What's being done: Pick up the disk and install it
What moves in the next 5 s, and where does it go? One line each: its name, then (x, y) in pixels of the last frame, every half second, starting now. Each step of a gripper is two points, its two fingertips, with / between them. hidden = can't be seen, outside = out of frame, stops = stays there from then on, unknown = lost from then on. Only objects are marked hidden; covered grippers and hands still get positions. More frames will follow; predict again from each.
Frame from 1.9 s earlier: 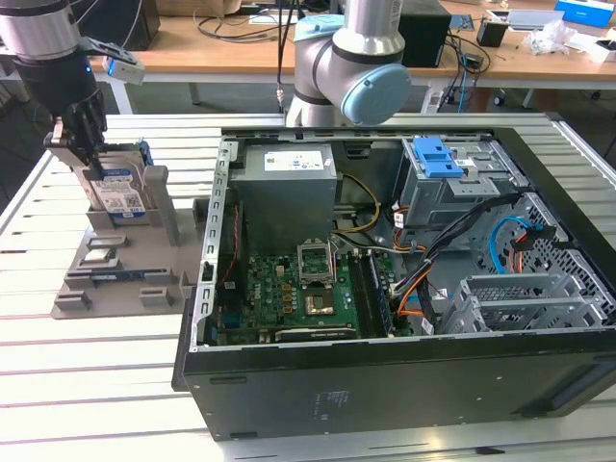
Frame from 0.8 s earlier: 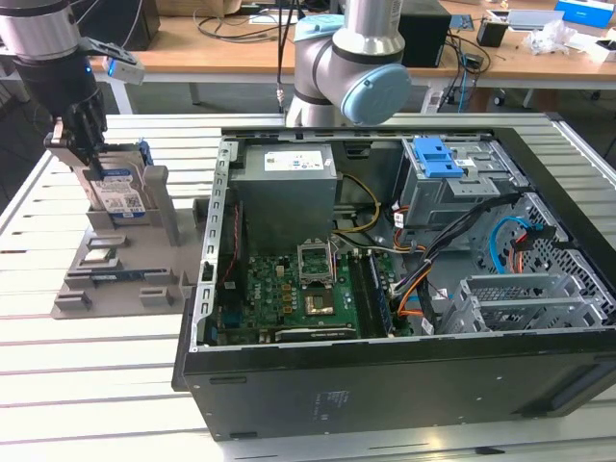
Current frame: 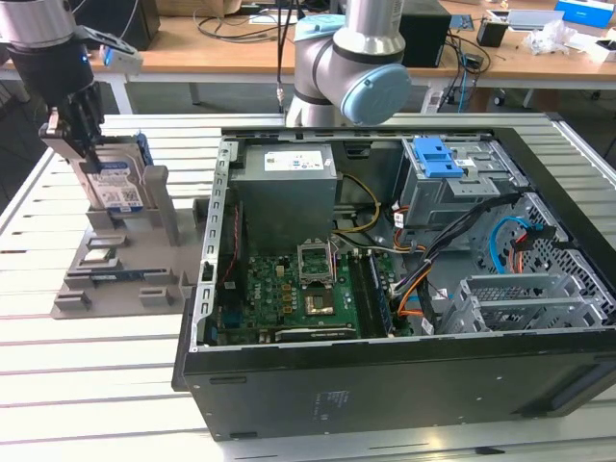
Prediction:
hard disk in blue caddy: (115, 179) (112, 168) (110, 163) (107, 157) (105, 152) (103, 146) (100, 140) (96, 129) (93, 120) (90, 113) (86, 103)
gripper: (91, 172)/(96, 163) (87, 161)/(91, 151) (83, 154)/(88, 144) (80, 148)/(85, 138) (77, 142)/(82, 132) (74, 135)/(79, 125) (70, 128)/(76, 118) (65, 117)/(71, 107) (61, 108)/(67, 98) (57, 99)/(63, 90) (52, 90)/(58, 80)

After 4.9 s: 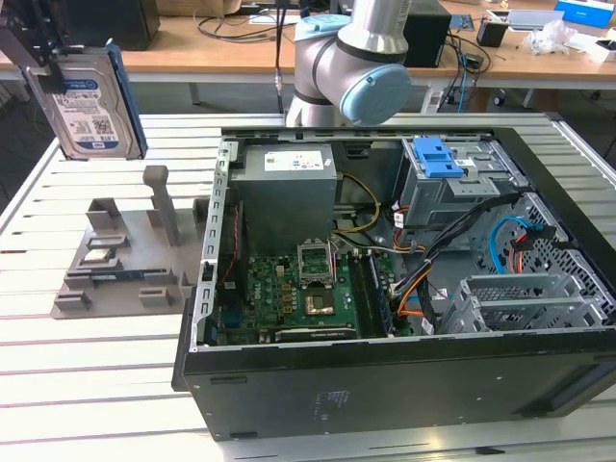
hard disk in blue caddy: (87, 105) (84, 97) (81, 89) (77, 80) (73, 69) (69, 60) (65, 48) (62, 38) (63, 36) stops
gripper: (53, 91)/(59, 82) (49, 83)/(55, 74) (45, 74)/(51, 65) (40, 65)/(47, 56) (35, 54)/(42, 44) (30, 43)/(38, 33) (24, 29)/(32, 20) (18, 18)/(27, 9) (19, 16)/(28, 7) stops

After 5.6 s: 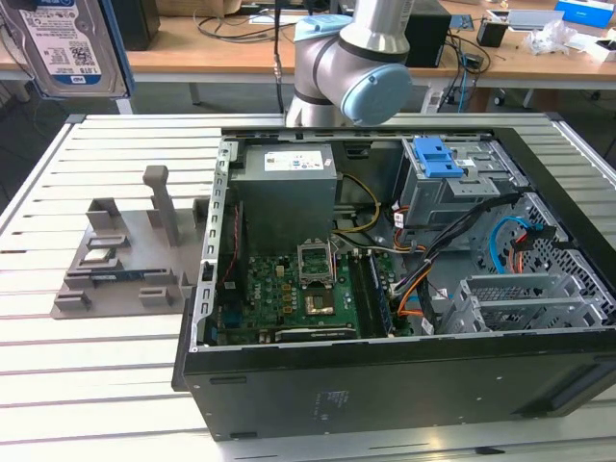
hard disk in blue caddy: (65, 30) (76, 29) (88, 29) (97, 29) (107, 29) (119, 29) (131, 29) (143, 29) (156, 29) (169, 29) (184, 28)
gripper: (21, 9)/(30, 1) (34, 9)/(42, 1) (48, 9)/(56, 1) (58, 9)/(65, 1) (71, 9)/(77, 1) (84, 9)/(90, 1) (98, 9)/(104, 1) (111, 10)/(116, 1) (124, 10)/(129, 1) (138, 11)/(143, 2) (156, 11)/(160, 2)

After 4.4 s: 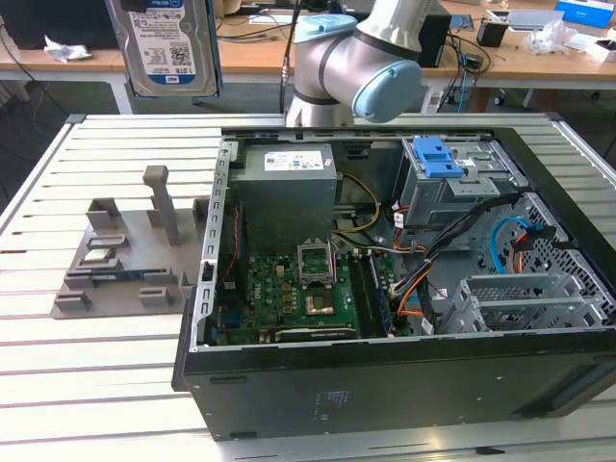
hard disk in blue caddy: (166, 29) (181, 28) (196, 28) (212, 28) (228, 28) (241, 28) (252, 28) (265, 28) (278, 28) (291, 28) (304, 29)
gripper: (135, 11)/(140, 2) (152, 11)/(156, 2) (170, 11)/(173, 2) (187, 11)/(190, 2) (204, 11)/(207, 3) (218, 12)/(220, 3) (230, 12)/(232, 3) (243, 12)/(245, 3) (256, 12)/(258, 3) (269, 13)/(270, 4) (283, 13)/(284, 4)

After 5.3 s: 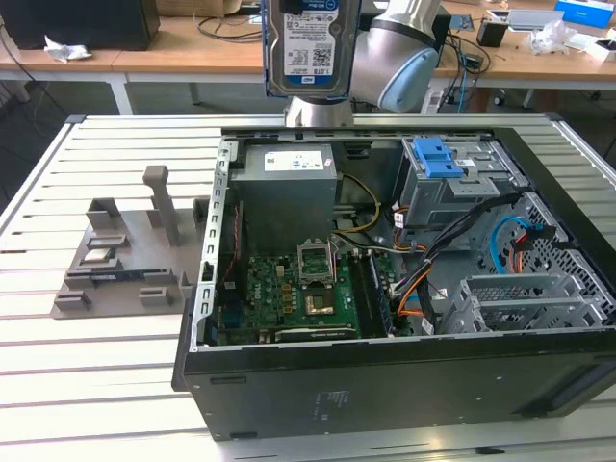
hard disk in blue caddy: (312, 29) (322, 32) (332, 35) (341, 38) (351, 41) (360, 44) (367, 46) (374, 49) (380, 51) (387, 53) (393, 55)
gripper: (292, 13)/(292, 4) (302, 16)/(302, 7) (313, 19)/(312, 10) (323, 22)/(322, 12) (334, 25)/(333, 15) (342, 27)/(341, 18) (349, 29)/(348, 20) (357, 31)/(355, 22) (364, 33)/(362, 24) (370, 35)/(368, 26) (376, 37)/(374, 28)

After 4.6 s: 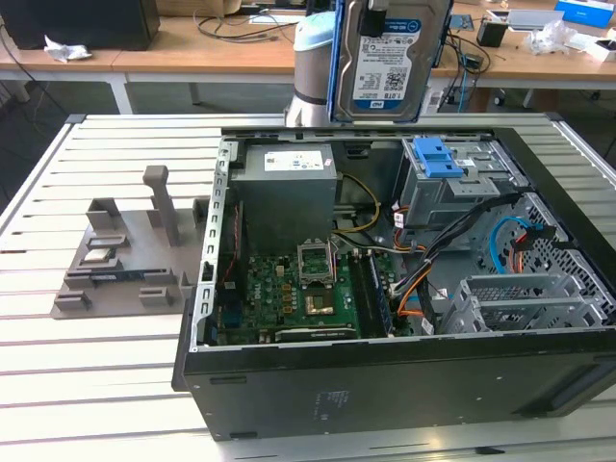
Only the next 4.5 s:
hard disk in blue caddy: (388, 53) (394, 55) (400, 57) (405, 59) (412, 61) (420, 63) (426, 65) (433, 67) (439, 68) (444, 70)
gripper: (372, 36)/(370, 26) (378, 38)/(375, 28) (383, 39)/(381, 30) (389, 40)/(386, 31) (397, 42)/(393, 33) (404, 44)/(400, 35) (411, 46)/(407, 37) (418, 48)/(414, 39) (424, 50)/(420, 41) (429, 52)/(425, 42)

